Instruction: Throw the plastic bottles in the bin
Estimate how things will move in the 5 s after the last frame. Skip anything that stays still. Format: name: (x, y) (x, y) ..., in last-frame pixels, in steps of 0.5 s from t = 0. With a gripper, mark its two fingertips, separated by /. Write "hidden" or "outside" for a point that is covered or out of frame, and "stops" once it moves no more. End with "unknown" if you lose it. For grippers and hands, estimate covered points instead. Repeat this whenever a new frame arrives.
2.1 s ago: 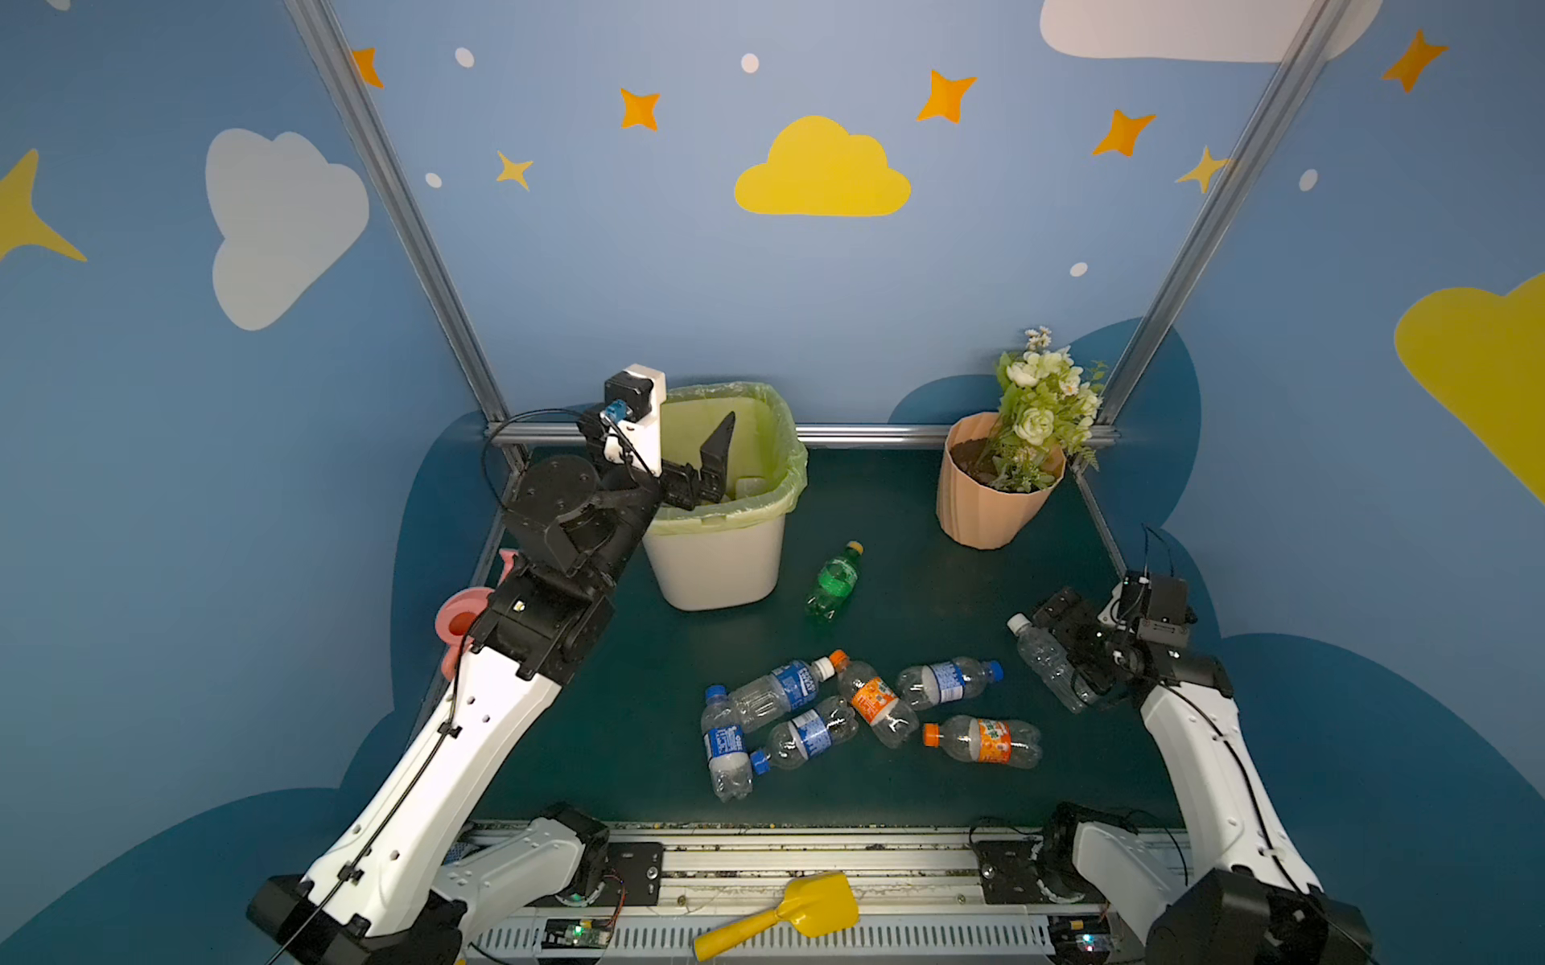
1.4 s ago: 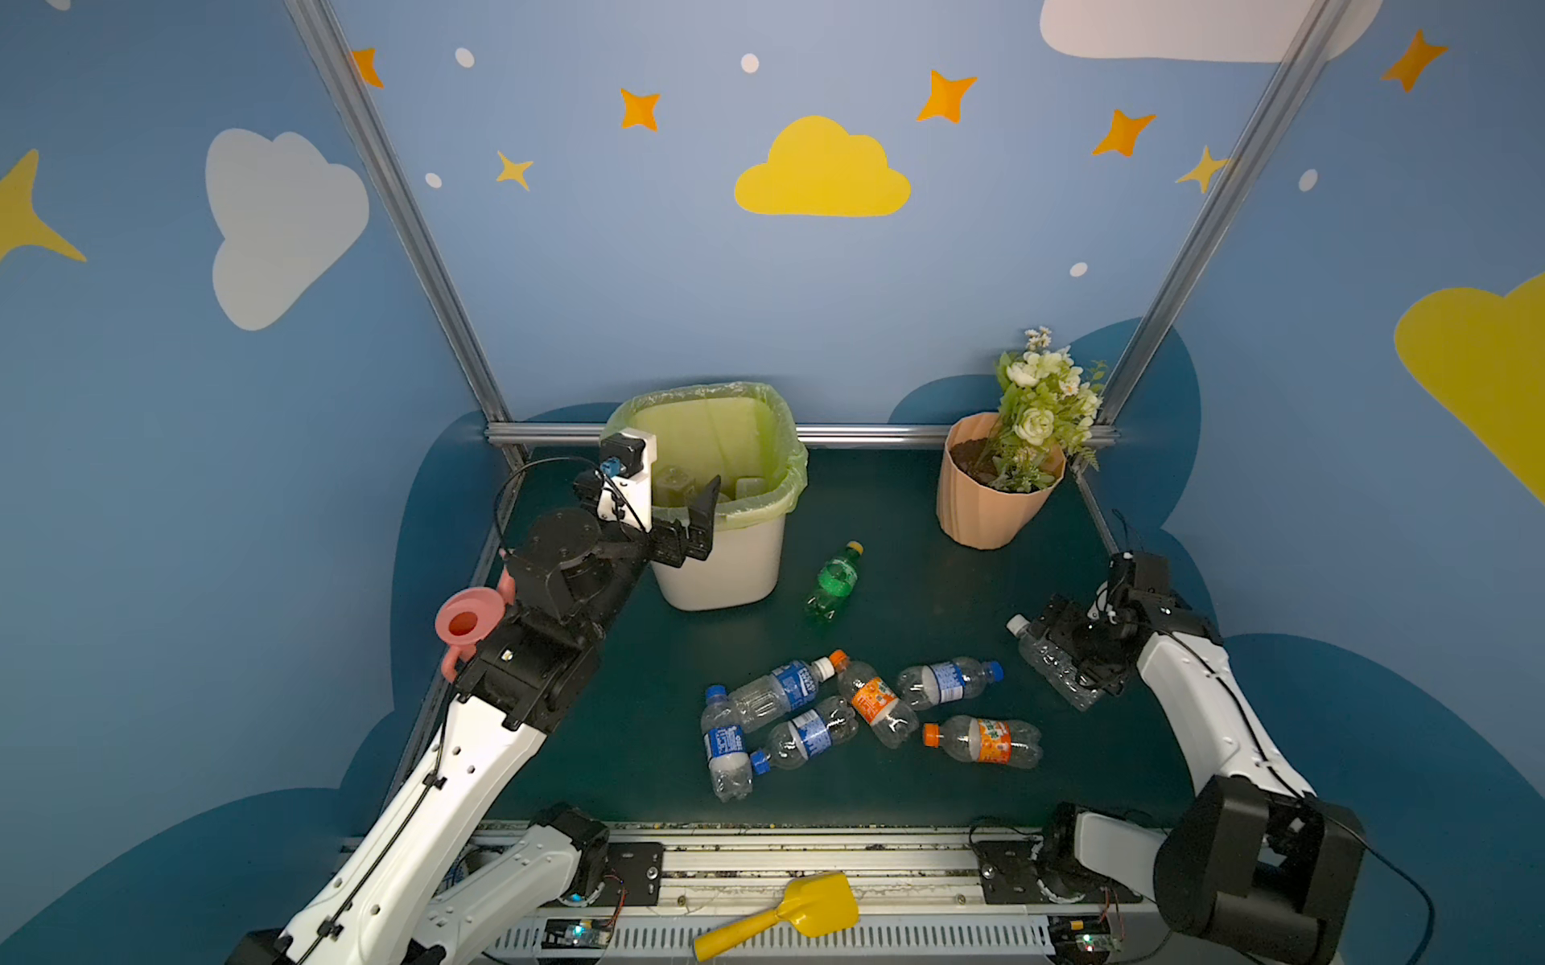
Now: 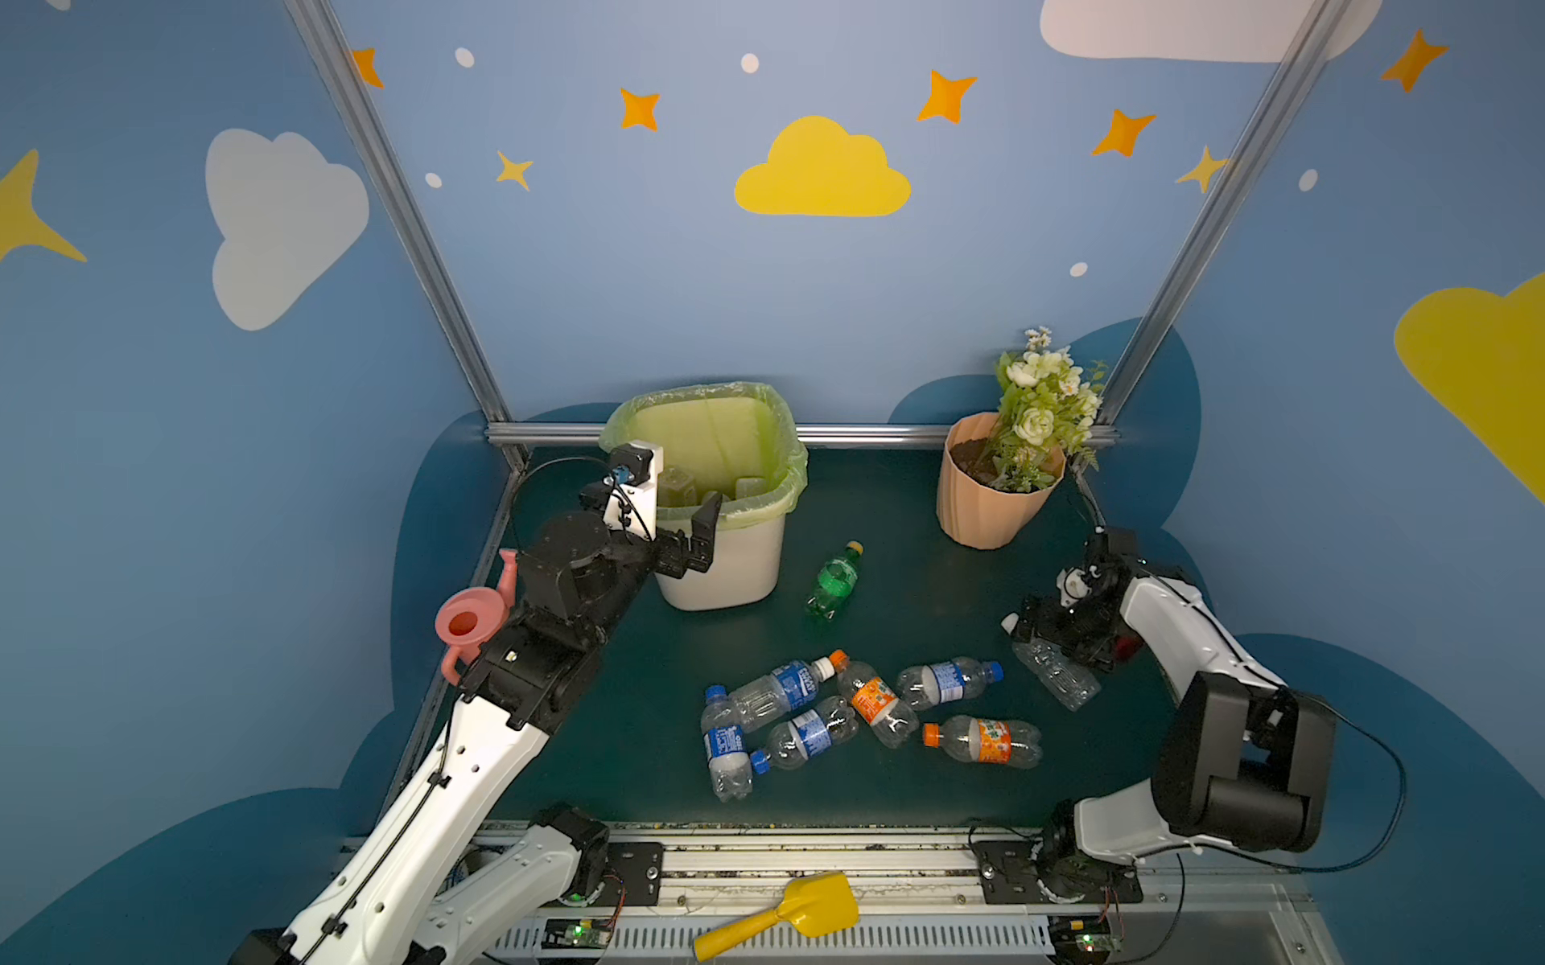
clear bottle with white cap: (1053, 663) (1046, 659) (1047, 661) (1046, 665) (1041, 666) (1040, 615) (1035, 527) (939, 464) (720, 489) (680, 492) (683, 490)
left gripper: (719, 495)/(659, 495) (719, 496)/(659, 496) (719, 503)/(659, 501) (719, 506)/(659, 504) (719, 507)/(659, 504) (703, 509)/(644, 508) (670, 507)/(617, 511) (634, 504)/(587, 516) (619, 514)/(571, 526) (661, 532)/(610, 540) (726, 566)/(675, 565)
right gripper: (1016, 637)/(1031, 601) (1012, 629)/(1028, 593) (1012, 626)/(1024, 591) (1010, 634)/(1049, 626) (1015, 645)/(1059, 644) (1018, 602)/(1060, 598) (1016, 520)/(1054, 532) (937, 440)/(972, 479) (750, 425)/(788, 460) (812, 455)/(842, 487) (920, 496)/(943, 527)

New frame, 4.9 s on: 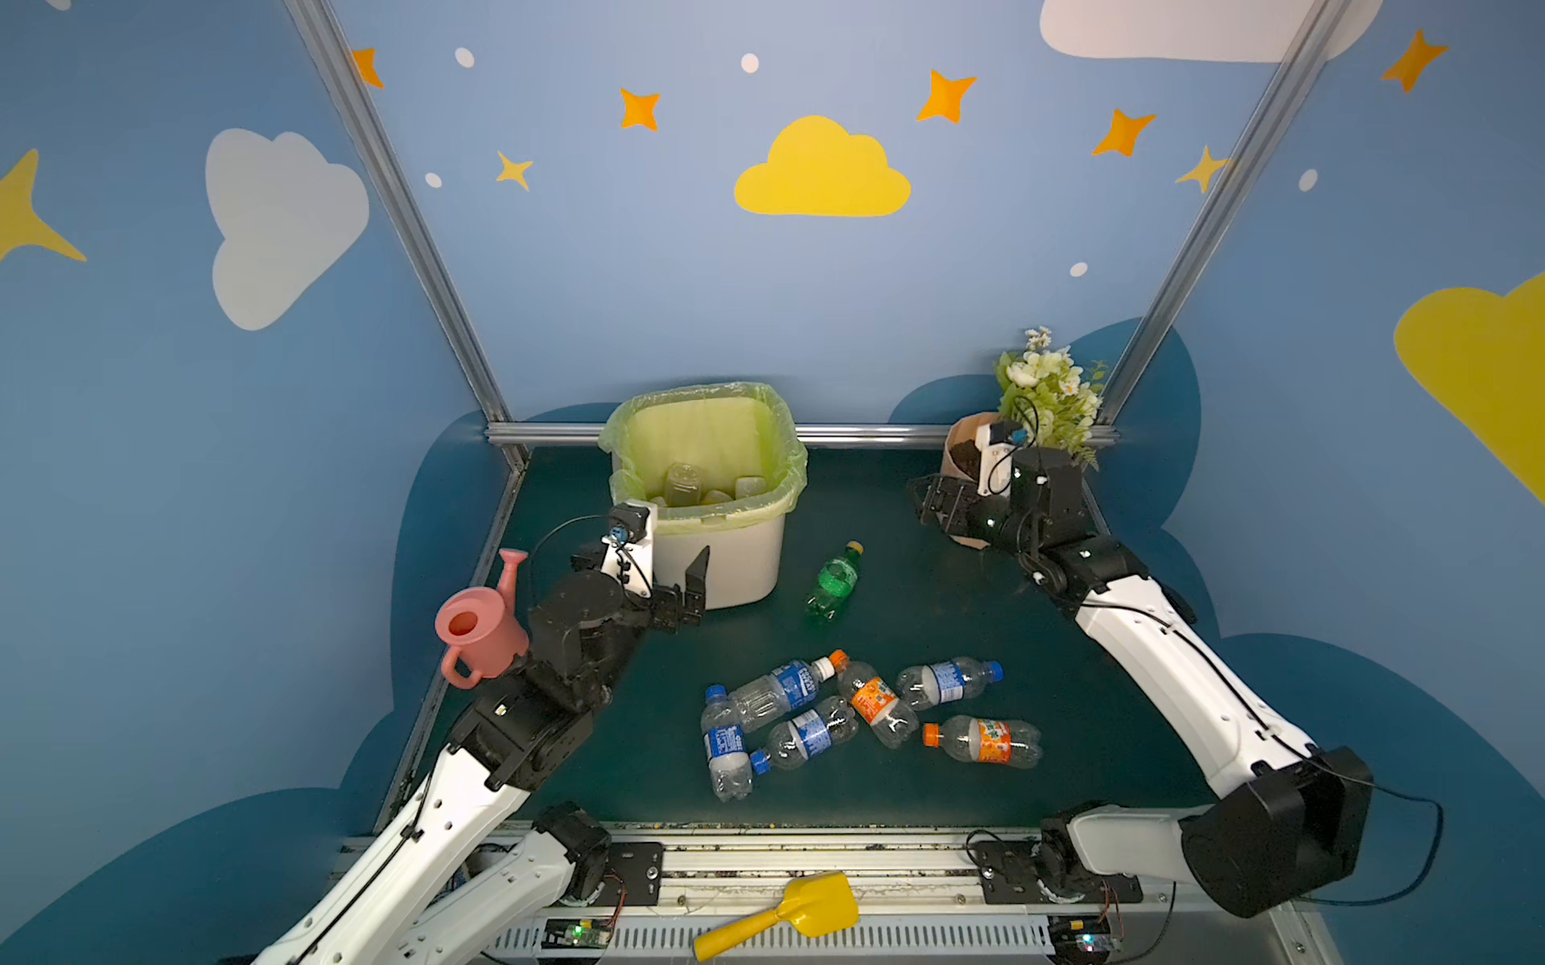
blue-label bottle with white cap: (775, 695) (775, 695) (775, 695) (775, 695) (775, 695) (780, 692) (790, 660) (778, 561) (739, 438) (675, 411) (681, 442)
left gripper: (707, 548)/(652, 552) (799, 639)/(770, 613) (797, 661)/(771, 633) (796, 683)/(772, 653) (794, 704)/(772, 673) (792, 702)/(775, 675) (800, 671)/(782, 643) (788, 582)/(758, 553) (755, 466)/(708, 443) (696, 413)/(648, 414) (664, 429)/(615, 434)
right gripper: (912, 487)/(934, 519) (951, 528)/(978, 560) (958, 530)/(983, 562) (966, 532)/(989, 565) (973, 533)/(995, 567) (978, 536)/(999, 569) (979, 537)/(1001, 571) (980, 538)/(1002, 572) (981, 538)/(1002, 572) (980, 540)/(1001, 574) (966, 537)/(985, 571)

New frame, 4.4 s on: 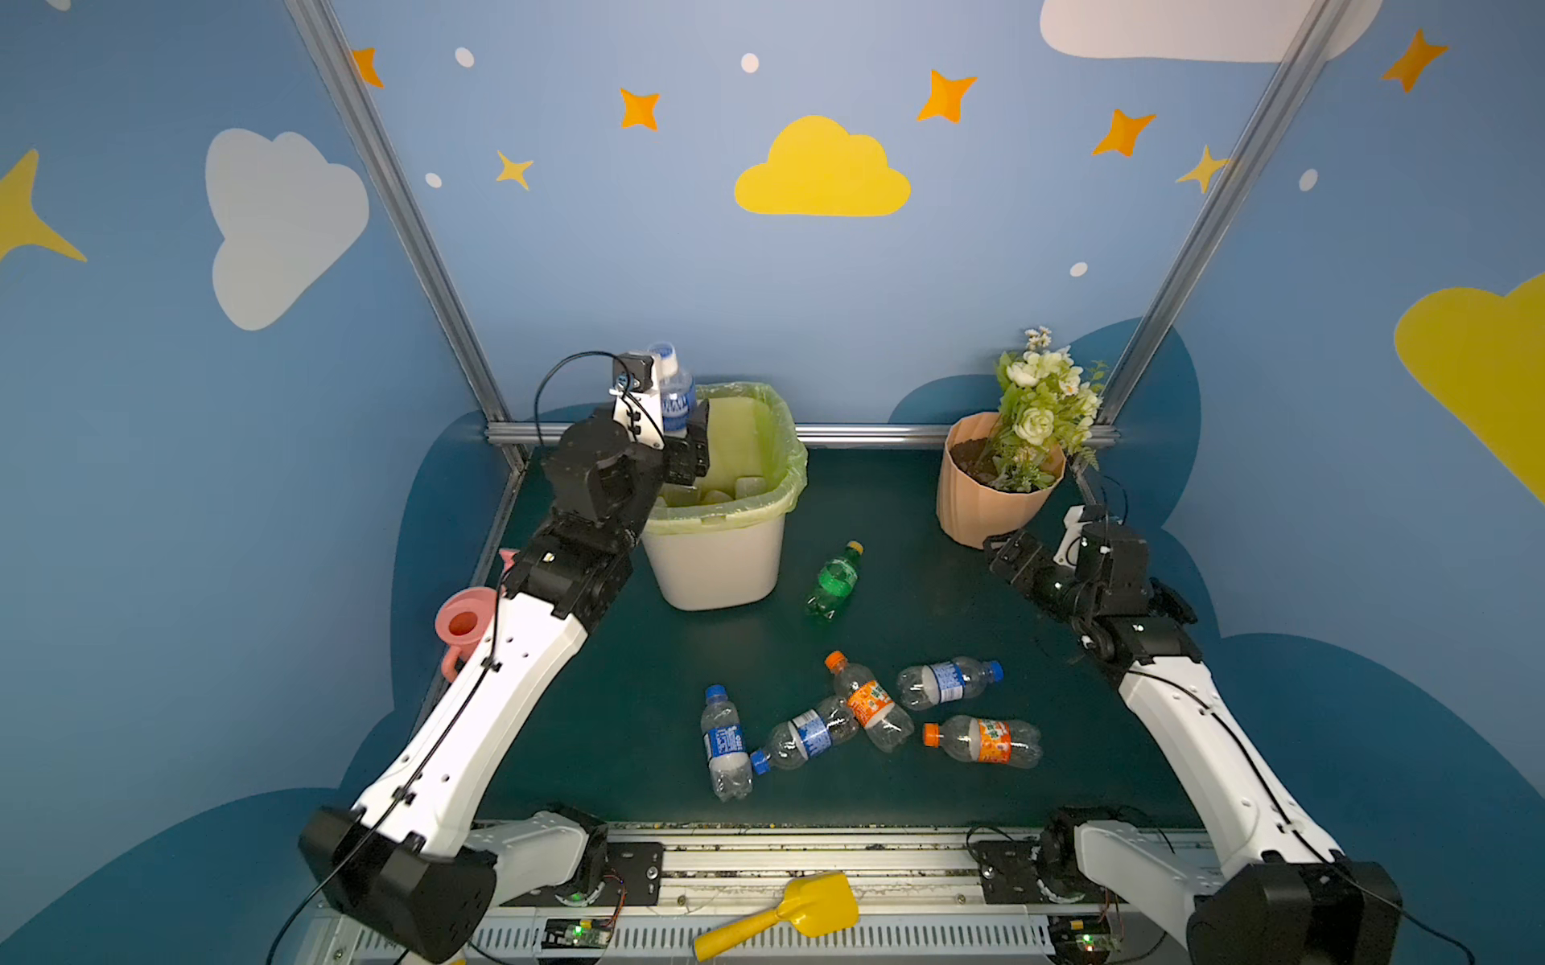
blue-label bottle with white cap: (673, 405) (680, 436) (687, 467) (690, 485) stops
green bottle: (835, 584) (835, 584) (835, 584) (835, 584) (835, 584) (836, 584) (840, 584) (854, 550) (907, 439) (843, 377) (730, 428)
left gripper: (703, 410)/(654, 410) (670, 426)/(622, 430) (637, 442)/(589, 449) (603, 467)/(556, 479) (564, 505)/(522, 523) (541, 528)/(502, 550) (541, 528)/(502, 550) (546, 541)/(507, 561) (559, 572)/(519, 586) (569, 588)/(528, 600) (571, 593)/(531, 606)
right gripper: (982, 540)/(1004, 574) (969, 538)/(988, 571) (955, 535)/(973, 569) (921, 539)/(942, 572) (858, 555)/(891, 586) (821, 567)/(859, 593) (823, 573)/(859, 593) (836, 544)/(870, 562) (881, 445)/(914, 474) (814, 392)/(849, 429) (815, 383)/(848, 433)

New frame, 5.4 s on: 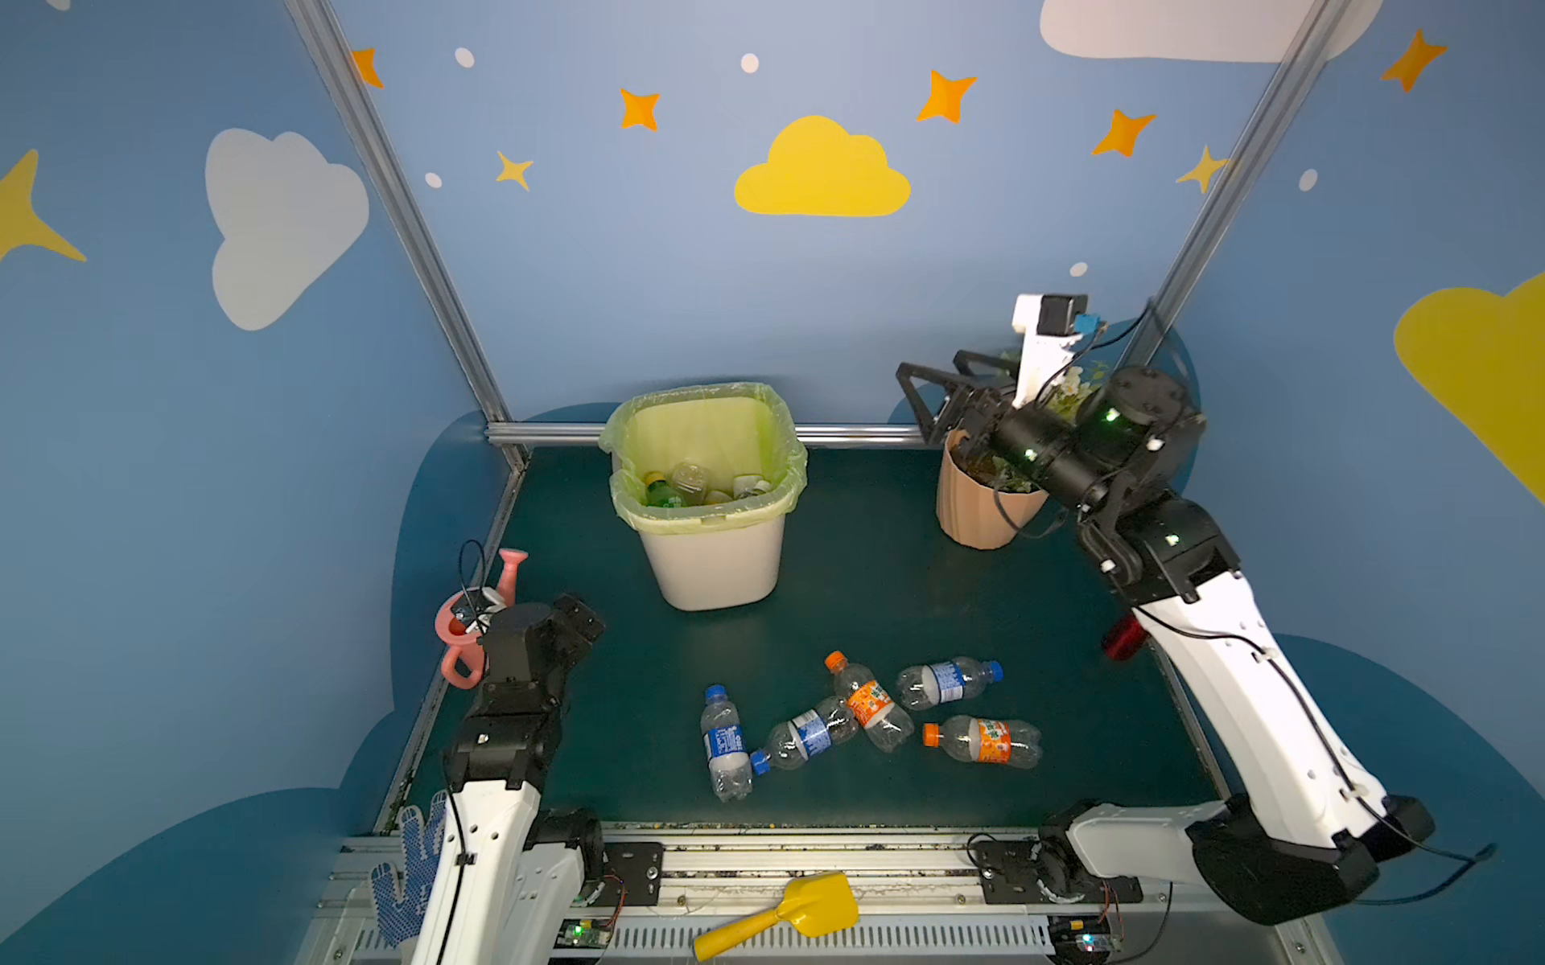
blue-label bottle with blue cap: (727, 745) (727, 745) (727, 745) (727, 745) (726, 744) (724, 741) (712, 712) (676, 656) (650, 548) (639, 412) (684, 425)
left gripper: (570, 596)/(531, 610) (642, 641)/(606, 640) (709, 694)/(682, 675) (736, 721)/(701, 715) (744, 729)/(703, 733) (746, 731)/(705, 736) (732, 708)/(692, 713) (699, 659)/(657, 664) (676, 555)/(630, 561) (669, 419)/(618, 427) (694, 373)/(634, 386)
right gripper: (900, 369)/(929, 437) (932, 496)/(950, 538) (946, 514)/(967, 555) (950, 516)/(972, 557) (953, 516)/(975, 557) (956, 516)/(977, 557) (956, 516)/(978, 557) (957, 516)/(979, 557) (961, 516)/(982, 557) (964, 516)/(986, 557) (976, 516)/(996, 557)

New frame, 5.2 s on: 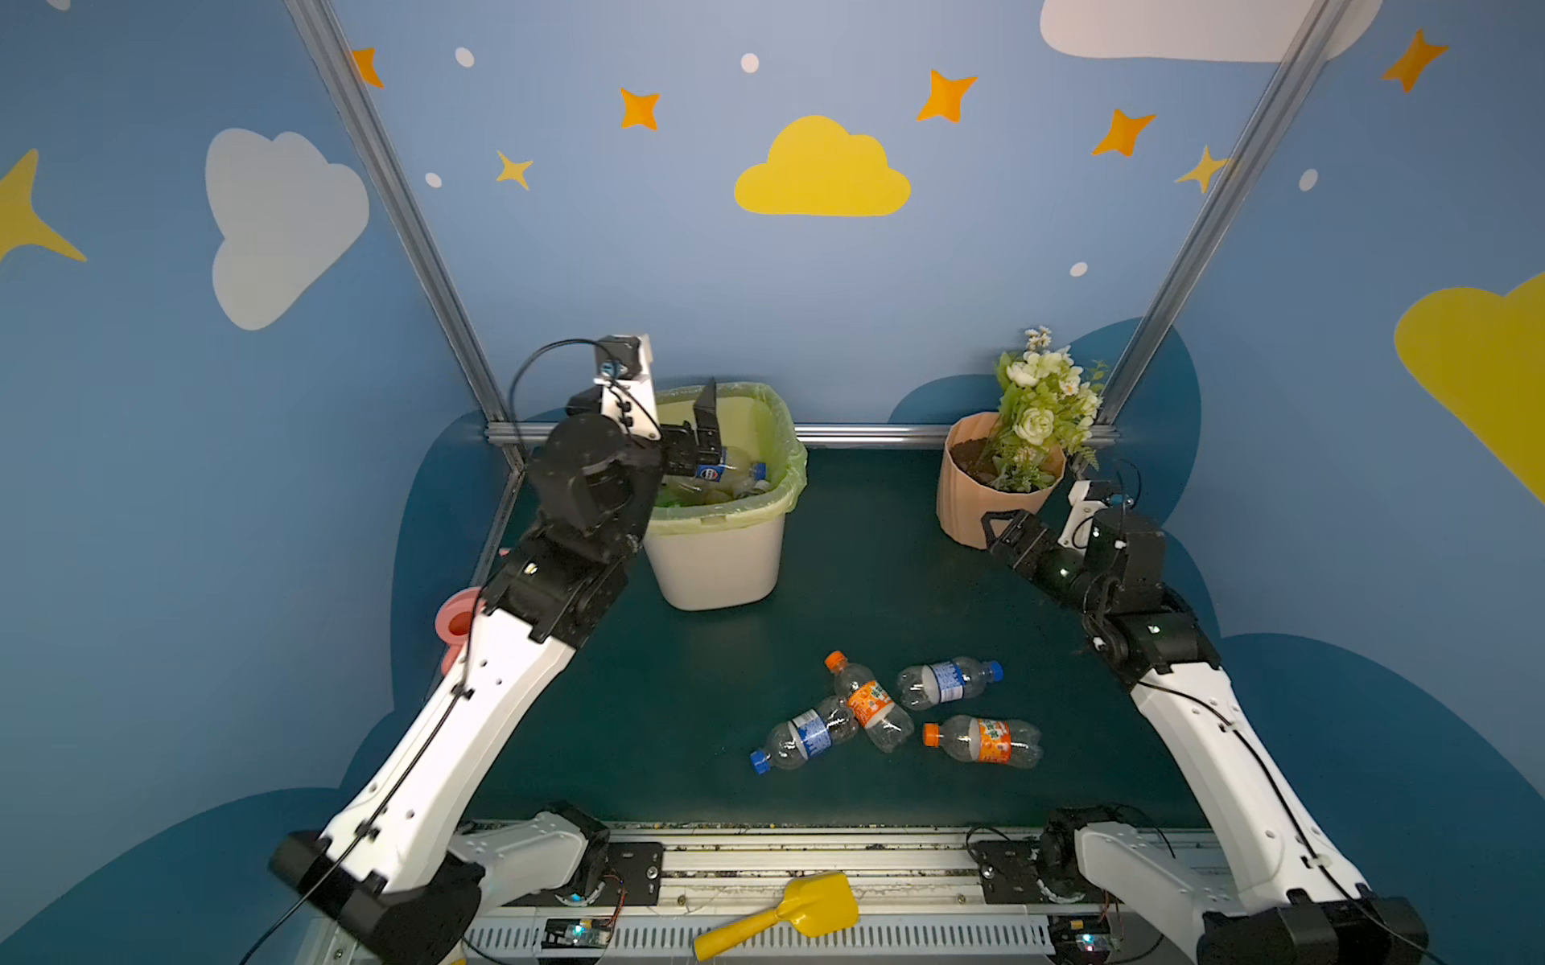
orange-label bottle: (985, 741) (985, 741) (985, 741) (985, 741) (985, 741) (983, 735) (988, 751) (1001, 752) (1021, 708) (1036, 578) (989, 434)
left gripper: (712, 379)/(647, 393) (697, 441)/(635, 451) (707, 493)/(649, 496) (735, 521)/(681, 518) (733, 528)/(680, 524) (731, 528)/(678, 524) (731, 528)/(678, 524) (727, 528)/(674, 525) (709, 531)/(656, 529) (655, 536)/(607, 542) (614, 541)/(571, 553)
right gripper: (982, 516)/(1002, 557) (984, 560)/(1009, 593) (993, 606)/(1021, 640) (1006, 647)/(1039, 710) (1002, 682)/(1040, 770) (992, 700)/(1025, 776) (994, 721)/(1021, 778) (1004, 724)/(1028, 769) (1020, 685)/(1042, 726) (1033, 558)/(1054, 601) (987, 414)/(1009, 458)

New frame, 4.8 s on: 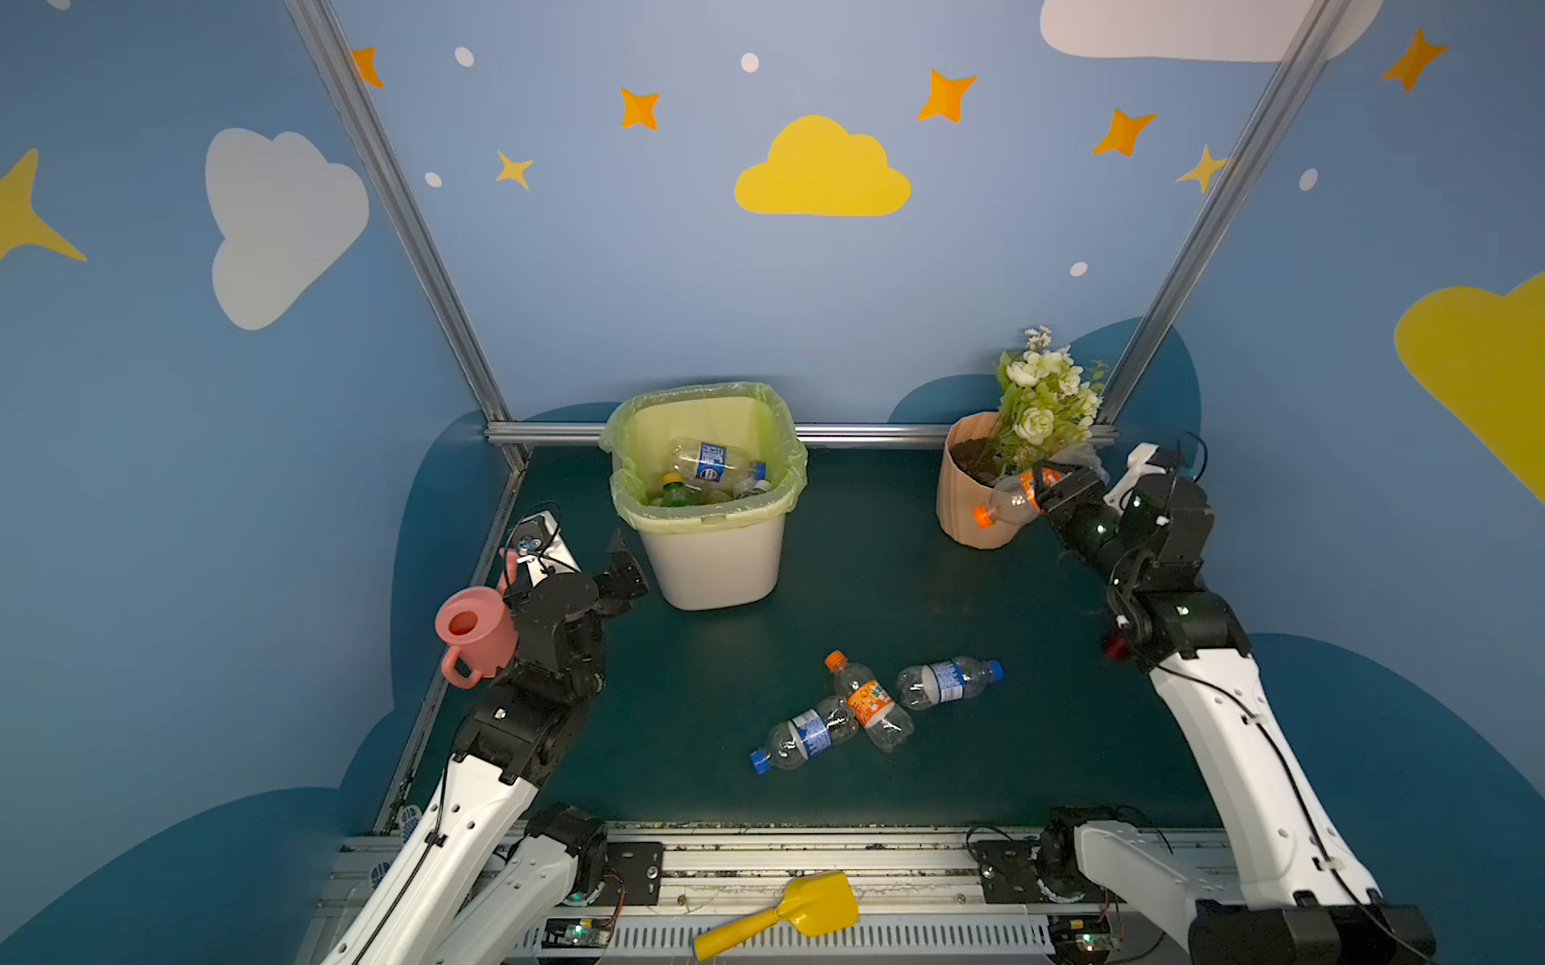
orange-label bottle: (1038, 485) (915, 357) (693, 478) stops
pale-label bottle with blue cap: (949, 683) (949, 683) (949, 683) (949, 683) (949, 683) (949, 683) (949, 683) (949, 682) (951, 679) (957, 660) (958, 572)
left gripper: (618, 538)/(575, 550) (608, 545)/(565, 557) (614, 545)/(571, 557) (629, 544)/(585, 557) (639, 544)/(592, 557) (648, 545)/(599, 557) stops
right gripper: (1036, 468)/(1057, 511) (915, 333)/(937, 379) (772, 370)/(802, 415) (936, 434)/(961, 484) (959, 604)/(988, 645) (955, 656)/(984, 709) (939, 654)/(966, 709) (936, 655)/(961, 707) (943, 657)/(963, 697) (949, 641)/(971, 677) (949, 556)/(974, 592)

